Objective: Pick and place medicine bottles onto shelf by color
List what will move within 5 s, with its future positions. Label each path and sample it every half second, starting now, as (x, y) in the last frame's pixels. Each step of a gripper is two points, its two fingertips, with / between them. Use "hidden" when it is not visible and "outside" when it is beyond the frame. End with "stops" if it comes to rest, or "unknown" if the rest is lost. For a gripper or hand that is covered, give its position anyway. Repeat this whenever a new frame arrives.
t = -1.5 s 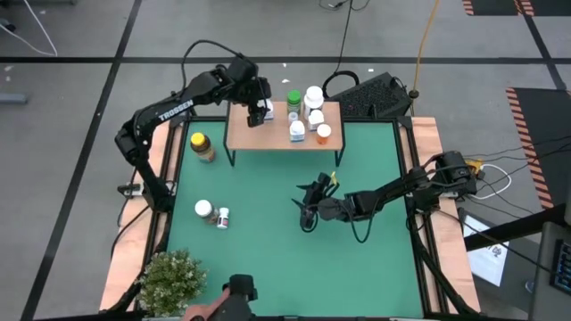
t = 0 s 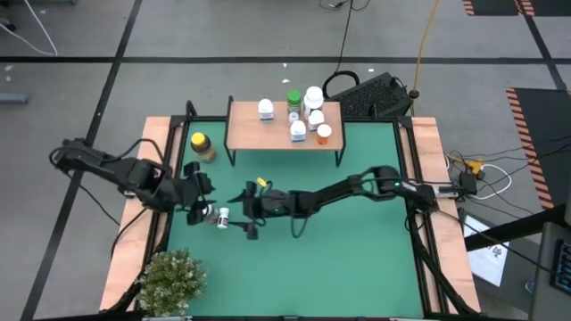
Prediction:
clear bottle with white cap: (207, 212) (207, 213) (208, 213) (208, 213) (210, 214) (211, 215) (207, 217) (203, 218) (203, 218) (203, 218) (225, 203)
small white pill bottle: (223, 218) (223, 218) (223, 218) (223, 218) (228, 217) (237, 216) (248, 214) (259, 212) (266, 210) stops
robot's left gripper: (215, 189)/(216, 200) (210, 184)/(212, 195) (211, 179)/(214, 190) (211, 176)/(215, 187) (206, 178)/(211, 192) (208, 180)/(212, 193) (208, 179)/(212, 193) (214, 177)/(218, 192) (220, 174)/(225, 189) (221, 182)/(224, 196) (216, 194)/(218, 208)
robot's right gripper: (227, 221)/(228, 202) (210, 221)/(211, 202) (207, 221)/(207, 202) (207, 216)/(208, 203) (216, 219)/(214, 205) (218, 218)/(216, 204) (218, 219)/(217, 207) (209, 216)/(208, 197) (215, 225)/(214, 206) (215, 225)/(215, 210) (220, 224)/(219, 207)

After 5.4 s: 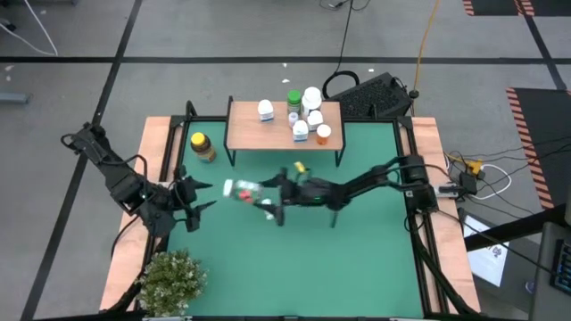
clear bottle with white cap: (243, 191) (255, 197) (257, 195) (257, 199) (258, 197) (261, 198) (261, 197) (260, 196) (259, 194) (258, 175) (257, 156)
robot's left gripper: (213, 186)/(217, 201) (230, 190)/(235, 206) (239, 188)/(241, 213) (242, 185)/(244, 209) (241, 178)/(245, 205) (242, 177)/(246, 202) (245, 185)/(244, 212) (244, 179)/(244, 206) (250, 179)/(249, 205) (249, 181)/(249, 199) (253, 148)/(258, 163)
robot's right gripper: (252, 204)/(254, 186) (266, 208)/(267, 189) (268, 210)/(268, 190) (268, 214)/(267, 193) (268, 210)/(268, 189) (272, 209)/(272, 187) (271, 209)/(271, 188) (270, 208)/(271, 187) (269, 207)/(270, 186) (268, 203)/(269, 181) (284, 172)/(296, 153)

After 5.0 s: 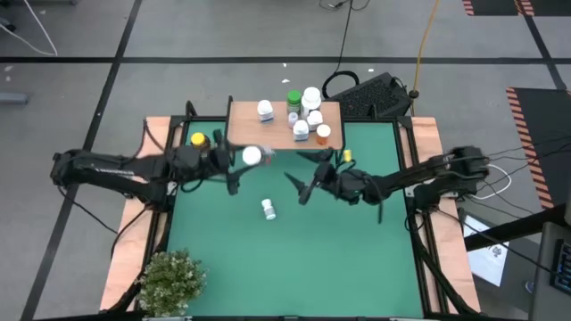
clear bottle with white cap: (257, 156) (261, 140) (266, 124) (268, 120) stops
robot's left gripper: (253, 148)/(258, 163) (261, 117)/(265, 131) (263, 110)/(268, 124) (265, 109)/(270, 122) (268, 109)/(273, 122) (267, 107)/(274, 122) (263, 102)/(271, 119) (249, 110)/(257, 130) (239, 152)/(242, 167) (244, 164)/(245, 177) (240, 167)/(242, 180)
robot's right gripper: (284, 172)/(296, 153) (298, 167)/(309, 150) (297, 168)/(309, 151) (297, 168)/(309, 150) (297, 167)/(309, 150) (297, 167)/(309, 150) (297, 168)/(309, 150) (284, 182)/(295, 166) (259, 203)/(271, 189) (263, 212)/(276, 200) (268, 212)/(274, 205)

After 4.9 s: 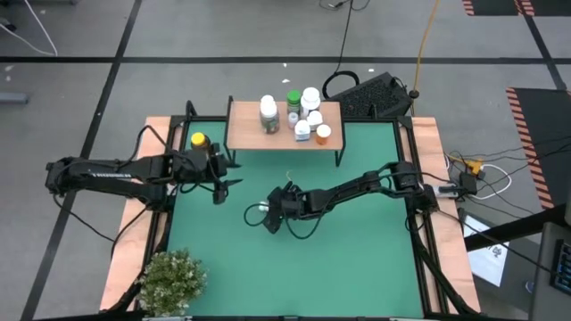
small white pill bottle: (268, 209) (262, 212) (269, 218) (271, 221) (272, 224) (273, 225) (272, 224) (271, 225) (270, 223) (269, 207) (270, 172)
robot's left gripper: (241, 166)/(243, 179) (241, 178)/(241, 191) (255, 215)/(248, 229) (268, 211)/(262, 230) (270, 216)/(264, 234) (274, 219)/(269, 233) (274, 220)/(268, 233) (274, 220)/(268, 234) (272, 220)/(269, 229) (272, 203)/(271, 212) (272, 168)/(273, 176)
robot's right gripper: (267, 212)/(275, 203) (262, 216)/(265, 209) (271, 224)/(268, 218) (271, 230)/(268, 224) (273, 234)/(269, 226) (274, 234)/(269, 227) (273, 233)/(268, 225) (271, 233)/(266, 224) (272, 237)/(266, 226) (274, 215)/(274, 200) (297, 190)/(304, 177)

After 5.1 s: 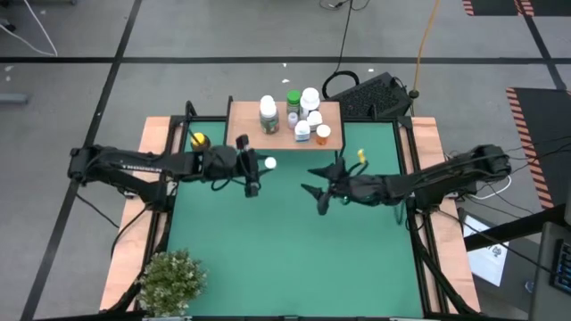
small white pill bottle: (270, 164) (267, 134) (270, 134) stops
robot's left gripper: (271, 159)/(273, 168) (266, 128)/(269, 136) (270, 129)/(273, 137) (270, 128)/(274, 139) (250, 130)/(255, 146) (205, 125)/(216, 139) (193, 123)/(208, 134) (192, 128)/(205, 137) (191, 133)/(202, 140) (191, 136)/(203, 145) (190, 137)/(200, 145)

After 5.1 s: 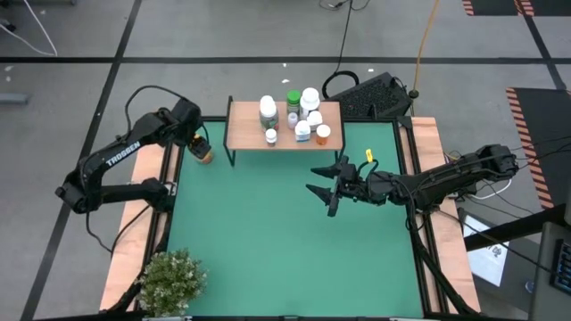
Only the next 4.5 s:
brown bottle with yellow cap: (201, 148) (199, 134) (199, 123) (211, 123) (230, 124) (236, 123) (242, 122) stops
robot's left gripper: (190, 137)/(200, 144) (188, 134)/(197, 142) (185, 106)/(196, 115) (201, 109)/(212, 119) (224, 107)/(233, 118) (235, 111)/(243, 122) (236, 105)/(244, 117) (231, 104)/(244, 120) (227, 124)/(237, 141) (247, 164)/(250, 179)

